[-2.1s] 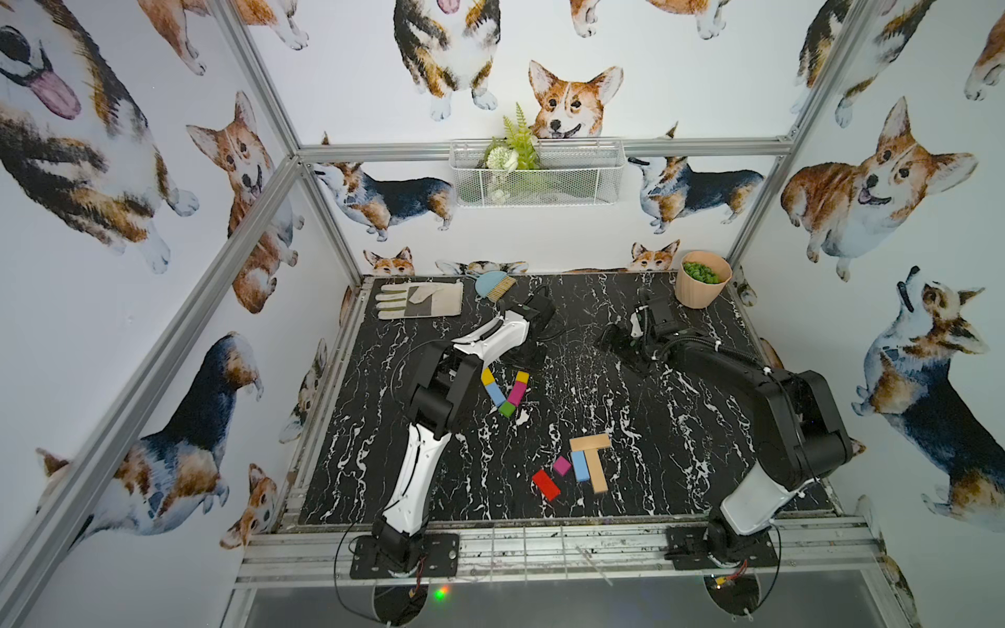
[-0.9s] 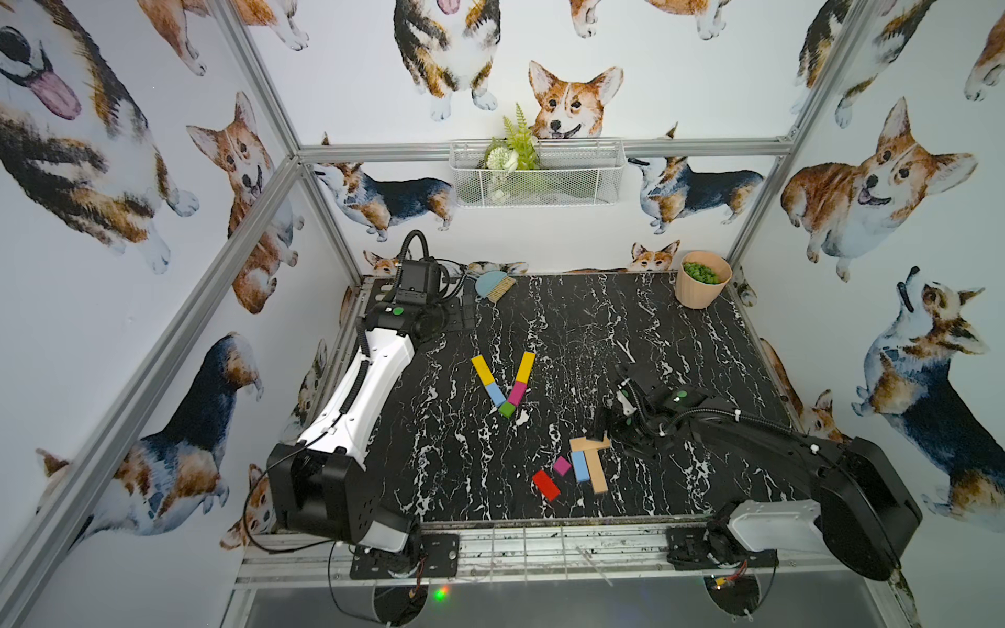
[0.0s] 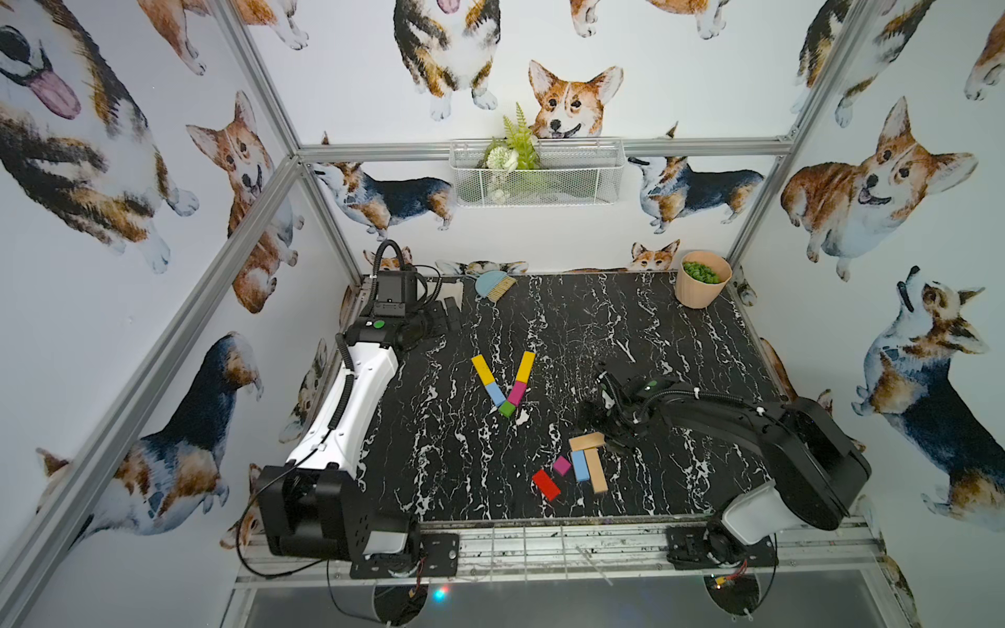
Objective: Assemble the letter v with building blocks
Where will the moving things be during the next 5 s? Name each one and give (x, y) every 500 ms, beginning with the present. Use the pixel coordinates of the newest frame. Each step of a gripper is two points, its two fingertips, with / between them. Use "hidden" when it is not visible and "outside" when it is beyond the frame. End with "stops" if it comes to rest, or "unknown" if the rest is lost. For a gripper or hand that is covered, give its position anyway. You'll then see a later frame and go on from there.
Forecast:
plain wooden rectangular block: (587, 441) (579, 430) (575, 432) (575, 432) (575, 432) (575, 432) (569, 402) (565, 381) stops
right gripper: (594, 435)/(578, 424) (568, 414)/(592, 422) (561, 421)/(586, 421) (564, 427)/(584, 427) (567, 429)/(583, 429) (567, 429)/(583, 427) (562, 402)/(576, 397) (559, 384)/(571, 375) stops

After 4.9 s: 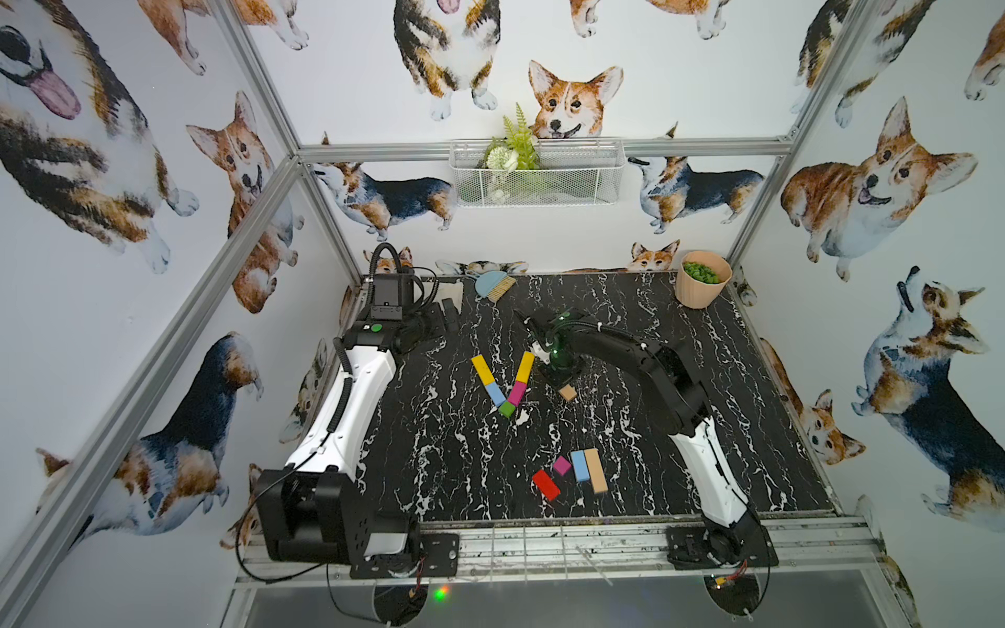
right gripper: (554, 389)/(567, 380) (554, 389)/(567, 380) (554, 389)/(569, 379) (553, 389)/(570, 378) (555, 396)/(575, 384) (572, 439)/(591, 428) (570, 462)/(591, 451) (564, 482)/(589, 472) (562, 491)/(589, 482) (566, 486)/(592, 479) (571, 484)/(592, 478)

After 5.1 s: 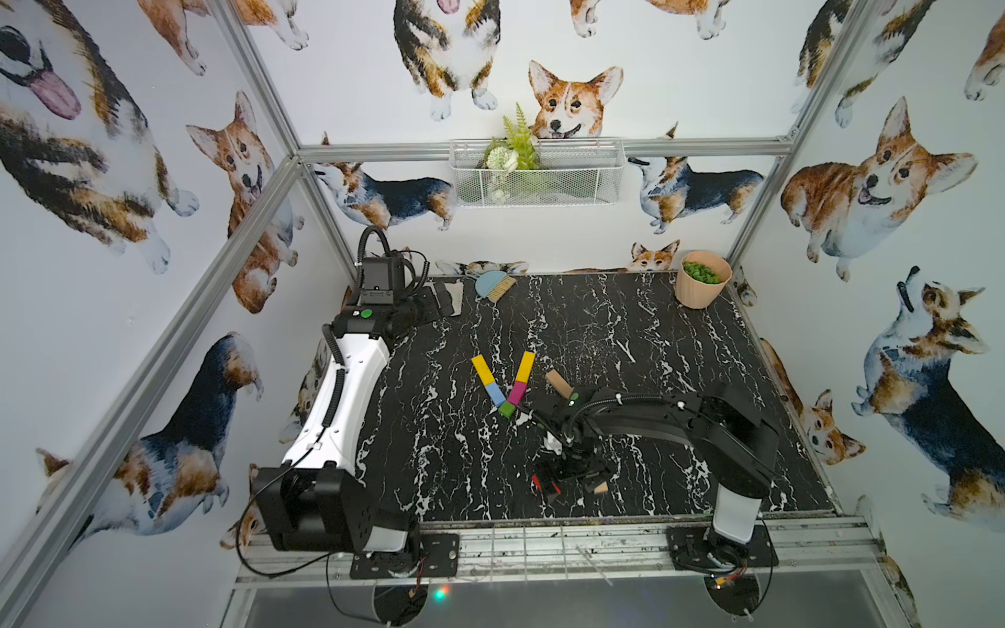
light blue rectangular block: hidden hidden hidden (566, 431) (565, 430) (566, 431) (570, 428) (575, 419) (587, 416) stops
right gripper: (572, 484)/(592, 477) (563, 463)/(580, 457) (559, 443)/(576, 435) (559, 435)/(574, 426) (557, 433)/(573, 424) (558, 434)/(574, 425) (562, 431)/(578, 422) (569, 423)/(583, 414) (581, 420)/(595, 410) stops

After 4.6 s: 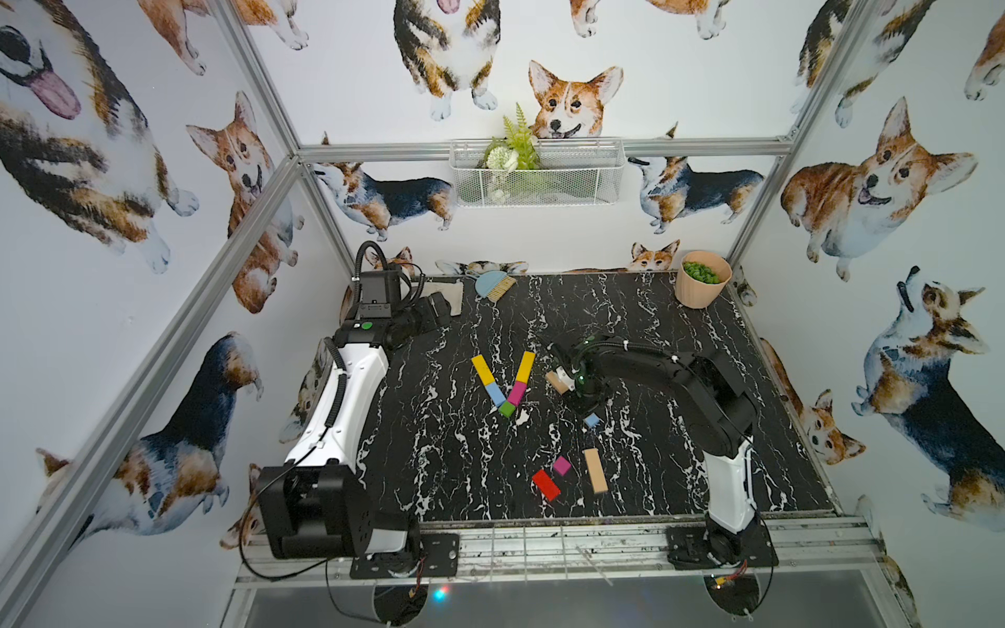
right gripper: (581, 418)/(595, 408) (579, 415)/(593, 405) (577, 412)/(592, 403) (576, 410)/(590, 402) (575, 410)/(591, 400) (572, 406)/(592, 395) (568, 413)/(589, 402) (562, 438)/(582, 428) (555, 466)/(575, 458) (550, 472)/(572, 465) (546, 468)/(569, 462)

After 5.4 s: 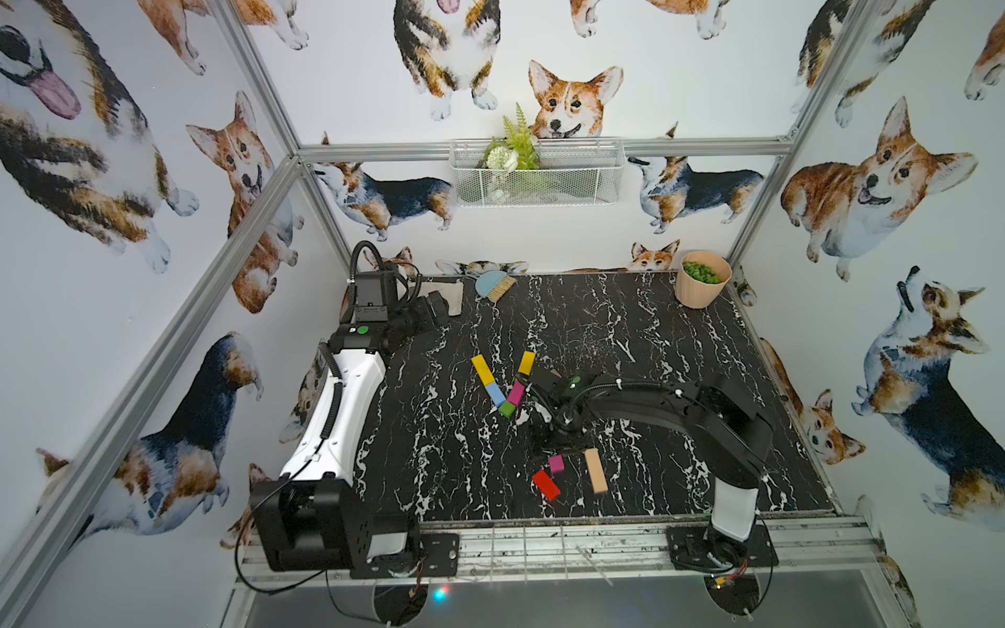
small magenta cube: (556, 463) (556, 463) (556, 463) (558, 463) (560, 463) (569, 449) (592, 431) (603, 429) stops
right gripper: (542, 460)/(565, 454) (543, 462)/(567, 455) (543, 463)/(567, 457) (546, 464)/(568, 457) (550, 464)/(568, 458) (560, 451)/(576, 444) (585, 434)/(600, 425) (597, 432)/(611, 422) stops

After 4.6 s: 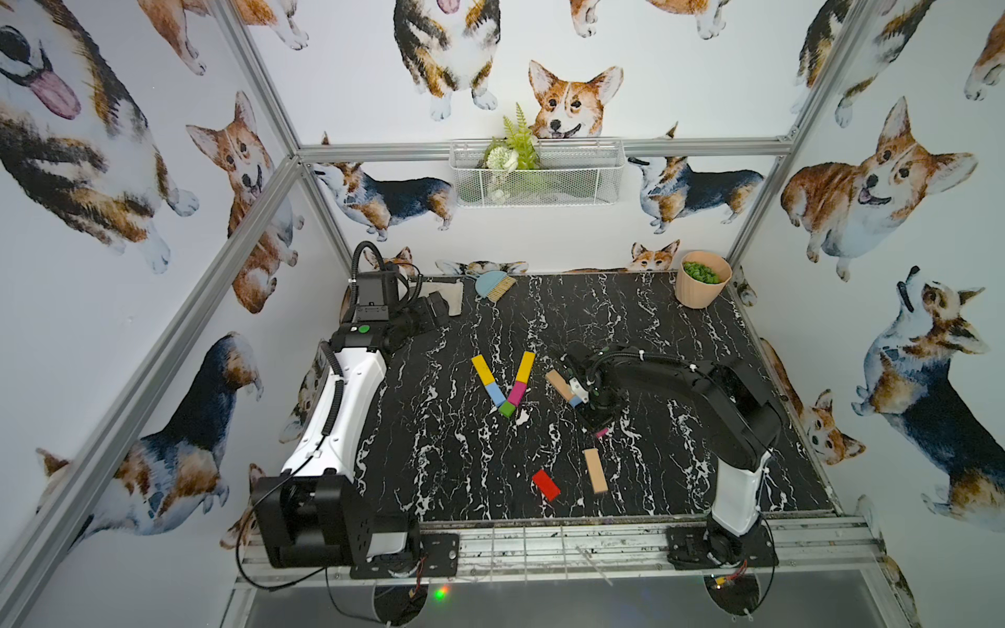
right gripper: (595, 433)/(609, 424) (594, 433)/(608, 424) (591, 430)/(605, 420) (589, 427)/(603, 418) (587, 424)/(602, 415) (584, 419)/(601, 409) (577, 427)/(596, 416) (557, 471)/(575, 458) (543, 490)/(563, 476) (537, 490)/(558, 477) (535, 488)/(555, 477)

